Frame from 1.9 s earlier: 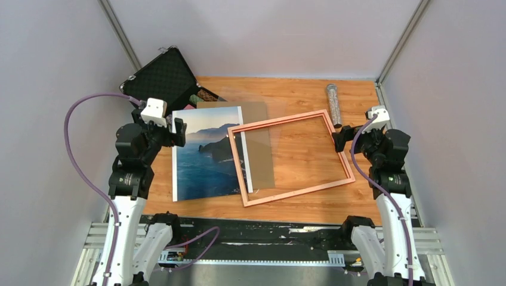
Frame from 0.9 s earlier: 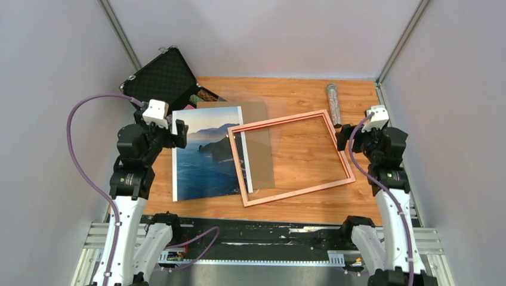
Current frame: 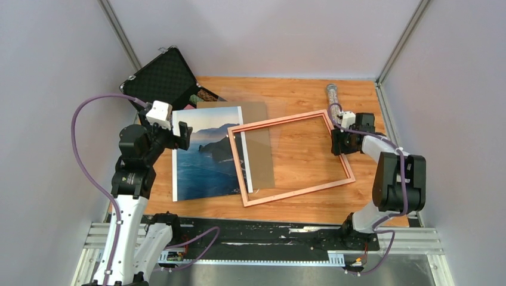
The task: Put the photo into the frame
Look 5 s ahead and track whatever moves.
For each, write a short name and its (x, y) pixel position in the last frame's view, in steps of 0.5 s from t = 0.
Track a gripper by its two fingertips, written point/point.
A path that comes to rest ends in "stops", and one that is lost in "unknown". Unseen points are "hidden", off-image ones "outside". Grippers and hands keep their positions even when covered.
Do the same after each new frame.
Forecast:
wooden picture frame: (289, 156) (294, 154) (308, 152) (327, 149) (341, 157) (345, 154) (337, 148) (328, 145) stops
glittery silver tube: (334, 106) (334, 106) (334, 106) (334, 106) (334, 106) (332, 106) (328, 106) (324, 106) stops
robot's left gripper: (166, 120)/(191, 127) (167, 120)/(191, 127) (168, 121)/(192, 128) (169, 121)/(193, 128) (171, 122)/(194, 128) (175, 113)/(197, 121) (182, 109)/(203, 117) (184, 108)/(206, 117) (186, 105)/(208, 115) (245, 111)/(261, 124) (277, 134)/(289, 146)
robot's right gripper: (332, 151)/(343, 149) (337, 147)/(340, 146) (354, 132)/(358, 130) (373, 123)/(376, 122) (376, 126)/(378, 124) (371, 121)/(372, 118) (360, 111)/(362, 108) (348, 111)/(358, 96) (332, 110)/(343, 101) (327, 95)/(341, 90) (325, 88)/(339, 87)

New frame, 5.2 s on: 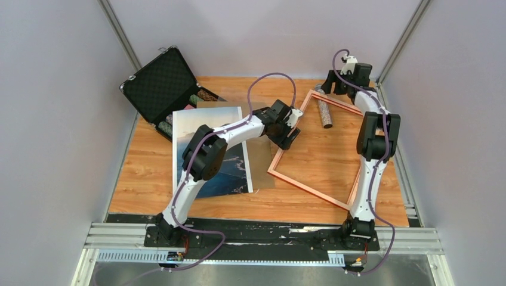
wooden picture frame: (328, 145) (327, 156) (326, 164) (323, 164) (320, 157) (324, 149) (326, 146) (330, 144) (335, 155) (333, 158) (331, 157)
glittery silver tube: (323, 106) (325, 106) (334, 104) (347, 99) (353, 94) stops
robot's left gripper: (279, 140)/(289, 149) (286, 147)/(288, 148) (285, 147)/(288, 149) (282, 148)/(284, 150) (279, 146)/(281, 147) (283, 144)/(286, 145) (284, 144)/(287, 145) (289, 147)/(293, 147) (294, 160)/(298, 160) (290, 158)/(294, 158) (281, 154)/(299, 157)
robot's right gripper: (322, 87)/(335, 87) (313, 91)/(327, 89) (320, 96)/(328, 95) (336, 85)/(343, 82) (334, 90)/(339, 84) (330, 92)/(334, 86) (331, 93)/(341, 82) (330, 93)/(345, 82) (331, 100)/(348, 89) (340, 116)/(358, 109) (334, 127)/(351, 120)

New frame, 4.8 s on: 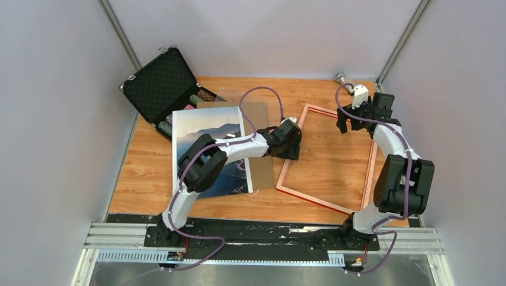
robot's left gripper: (283, 155)/(297, 157) (265, 146)/(285, 151) (211, 122)/(232, 128) (198, 118)/(217, 121) (201, 126)/(220, 128) (204, 126)/(222, 127) (206, 126)/(223, 127) stops
robot's right gripper: (337, 124)/(355, 117) (317, 125)/(333, 118) (282, 124)/(295, 120) (270, 128)/(282, 130) (269, 128)/(281, 131) (267, 127)/(278, 131) (269, 124)/(277, 129) (272, 127)/(276, 133) stops

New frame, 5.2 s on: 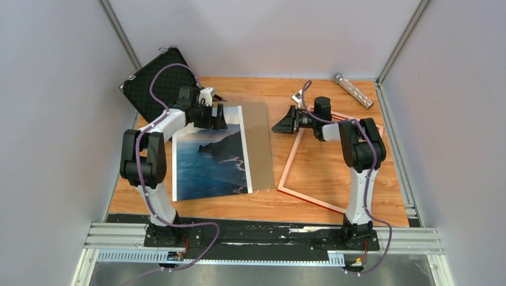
clear plastic sheet: (250, 141) (251, 139) (256, 134) (265, 129) (274, 129) (281, 128) (284, 128) (287, 127) (290, 127) (293, 129) (293, 132)
robot's left gripper: (212, 127)/(228, 128) (215, 129)/(230, 130) (212, 123)/(228, 126) (220, 110)/(232, 117) (226, 114)/(234, 123) (231, 115)/(236, 125) (236, 120)/(239, 128) (243, 123)/(244, 129) (258, 135)/(259, 141) (265, 136)/(265, 139) (265, 139)/(265, 139)
robot's right gripper: (272, 128)/(273, 130) (271, 127)/(272, 128) (279, 118)/(279, 118) (288, 115)/(288, 115) (294, 115)/(294, 115) (297, 113)/(297, 113) (302, 111)/(302, 111) (308, 108)/(308, 108) (312, 105)/(312, 105) (315, 110)/(315, 110) (318, 111)/(319, 111)

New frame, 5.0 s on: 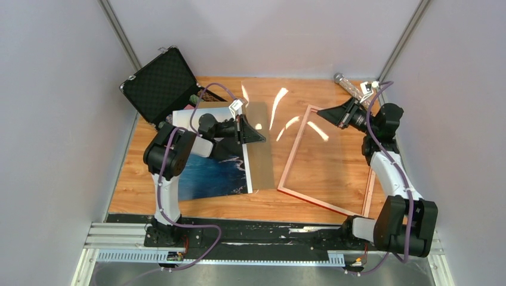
wooden picture frame: (333, 159) (333, 159) (332, 160) (329, 164) (329, 164) (326, 162) (317, 155) (307, 149) (298, 148) stops
clear plastic sheet: (293, 132) (286, 130) (276, 129) (271, 139) (272, 136) (274, 128) (273, 125) (272, 123) (281, 127) (291, 131) (294, 132)
robot's left gripper: (265, 139)/(265, 139) (260, 135)/(260, 135) (253, 132)/(253, 132) (248, 145)/(248, 145) (249, 139)/(249, 139) (251, 127)/(251, 127) (249, 125)/(249, 125) (249, 123)/(249, 123) (257, 126)/(257, 126) (266, 127)/(266, 127) (270, 128)/(270, 128)
robot's right gripper: (318, 110)/(318, 111) (320, 112)/(327, 113) (336, 113)/(348, 117) (364, 132)/(378, 138) (363, 153)/(374, 157) (366, 153)/(368, 154) (359, 146)/(361, 147) (342, 139)/(344, 140) (332, 135)/(335, 136) (328, 134)/(337, 137) (346, 130)/(357, 136)

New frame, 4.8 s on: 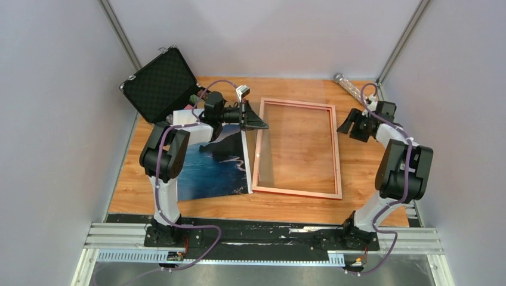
clear plastic sheet: (293, 130) (295, 135) (297, 139) (298, 142) (298, 142) (298, 143) (298, 143) stops
robot's left gripper: (269, 127)/(269, 127) (273, 129)/(273, 129) (277, 133)/(277, 133) (277, 135)/(277, 135) (277, 136)/(277, 136) (276, 136)/(276, 136) (276, 136)/(276, 136) (276, 137)/(276, 137) (276, 137)/(276, 137) stops
robot's right gripper: (338, 130)/(349, 135) (351, 133)/(362, 139) (350, 137)/(361, 143) (350, 138)/(360, 144) (349, 139)/(360, 145) (341, 139)/(350, 143) (335, 143)/(342, 145) (335, 144)/(341, 146) stops

